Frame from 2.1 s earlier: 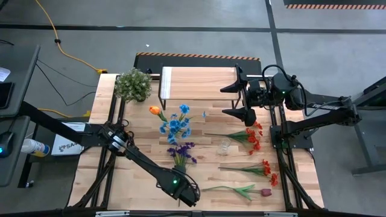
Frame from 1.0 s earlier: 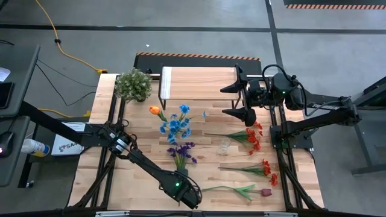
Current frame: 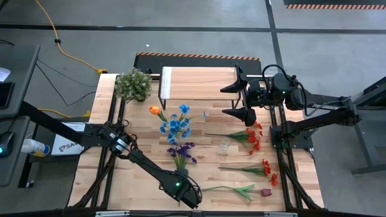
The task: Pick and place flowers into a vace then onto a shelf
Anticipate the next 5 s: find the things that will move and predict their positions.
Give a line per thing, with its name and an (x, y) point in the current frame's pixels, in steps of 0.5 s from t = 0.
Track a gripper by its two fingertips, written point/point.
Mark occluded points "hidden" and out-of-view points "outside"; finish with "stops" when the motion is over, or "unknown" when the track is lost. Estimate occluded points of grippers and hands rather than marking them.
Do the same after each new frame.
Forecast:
purple flower bunch: (181, 164) (182, 164) (184, 165) (189, 164) (194, 168) (200, 167) (203, 159) (191, 146) (174, 131) (139, 116) (128, 107)
robot's left gripper: (177, 187)/(185, 189) (177, 187)/(180, 187) (179, 187)/(180, 187) (181, 190)/(182, 190) (182, 200)/(183, 201) (188, 198)/(189, 198) (189, 191)/(191, 192) (185, 183)/(186, 184) (177, 169)/(178, 170) (158, 148)/(159, 149) (149, 136)/(150, 138)
robot's right gripper: (222, 110)/(219, 91) (222, 110)/(219, 91) (222, 110)/(219, 91) (222, 110)/(219, 91) (221, 108)/(219, 89) (221, 105)/(220, 86) (221, 104)/(220, 85) (220, 101)/(221, 82) (219, 94)/(223, 77) (219, 90)/(226, 72) (220, 87)/(227, 70)

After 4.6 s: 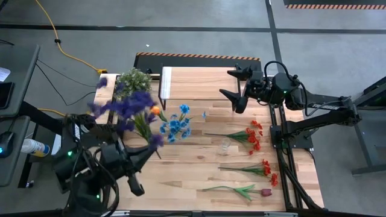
purple flower bunch: (131, 113) (128, 105) (134, 92) (134, 98) (141, 113) (139, 116) (138, 119) (135, 110) (139, 110) (143, 109) (147, 109)
robot's left gripper: (155, 145)/(156, 147) (148, 134)/(150, 136) (149, 119)/(150, 121) (151, 124)/(153, 126) (159, 136)/(160, 138) (158, 146)/(159, 148) (155, 140)/(156, 141) (154, 130)/(155, 131) (155, 130)/(156, 131) (157, 127)/(158, 128) (161, 126)/(162, 127)

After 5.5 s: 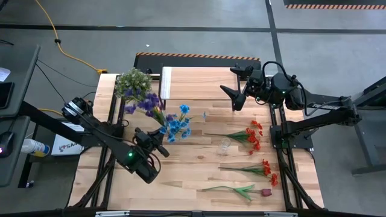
purple flower bunch: (150, 108) (151, 107) (152, 106) (154, 106) (156, 108) (157, 114) (158, 120) (158, 126) (158, 132) stops
robot's left gripper: (165, 127)/(166, 127) (167, 125)/(168, 126) (168, 125)/(169, 125) (168, 123)/(169, 124) (168, 124)/(170, 124) (170, 125)/(171, 126) (169, 125)/(173, 128) (168, 126)/(174, 129) (166, 133)/(172, 138) (164, 141)/(168, 147) (164, 146)/(169, 151)
robot's right gripper: (220, 85)/(229, 69) (220, 88)/(227, 71) (219, 89)/(227, 72) (219, 90)/(227, 73) (219, 91)/(226, 74) (219, 91)/(226, 74) (219, 91)/(226, 74) (219, 91)/(226, 74) (219, 92)/(225, 75) stops

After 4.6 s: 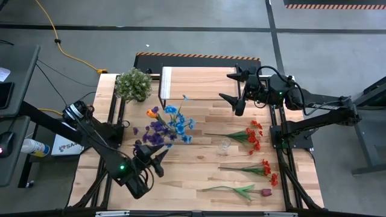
purple flower bunch: (156, 133) (157, 134) (154, 134) (159, 130) (162, 129) (164, 130) stops
robot's left gripper: (164, 145)/(169, 150) (164, 143)/(169, 149) (162, 139)/(167, 145) (164, 133)/(170, 138) (165, 136)/(171, 141) (166, 140)/(172, 145) (166, 140)/(171, 145) (165, 144)/(171, 150) (162, 150)/(172, 161) (157, 169)/(167, 180) (157, 180)/(165, 191)
robot's right gripper: (219, 93)/(225, 75) (219, 95)/(225, 77) (219, 95)/(225, 77) (219, 95)/(225, 77) (219, 95)/(225, 77) (219, 95)/(225, 77) (219, 95)/(225, 77) (219, 95)/(225, 77) (219, 95)/(225, 77) (219, 97)/(225, 78) (229, 112)/(232, 95)

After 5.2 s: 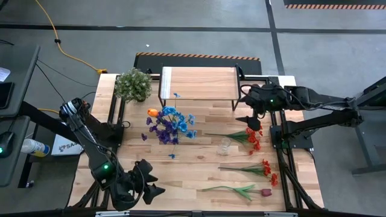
robot's left gripper: (157, 180)/(165, 191) (163, 179)/(171, 188) (175, 192)/(181, 200) (185, 199)/(190, 206) (178, 203)/(183, 211) stops
robot's right gripper: (235, 119)/(237, 102) (246, 130)/(246, 114) (251, 132)/(252, 117) (251, 132)/(251, 117) (242, 125)/(244, 109) (242, 128)/(244, 112) (244, 130)/(246, 115) (243, 132)/(246, 117) (238, 133)/(241, 119) (236, 136)/(240, 123) (232, 138)/(235, 124)

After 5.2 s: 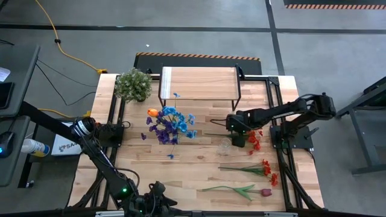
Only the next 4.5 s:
red flower bunch: (242, 137) (242, 137) (243, 136) (243, 134) (249, 133) (255, 130) (258, 129) (260, 129) (259, 147) (252, 165)
robot's left gripper: (176, 205)/(181, 212) (176, 205)/(181, 212) (176, 205)/(181, 213) (176, 206)/(181, 214) (176, 206)/(181, 214) (176, 206)/(181, 214) (177, 203)/(182, 211) (182, 200)/(187, 208) (183, 201)/(188, 209) (187, 201)/(187, 212)
robot's right gripper: (231, 138)/(233, 125) (232, 137)/(234, 125) (232, 136)/(235, 125) (234, 134)/(236, 127) (236, 132)/(236, 132) (242, 128)/(242, 127) (244, 113)/(244, 113) (243, 113)/(243, 113) (238, 145)/(238, 145) (241, 169)/(241, 169)

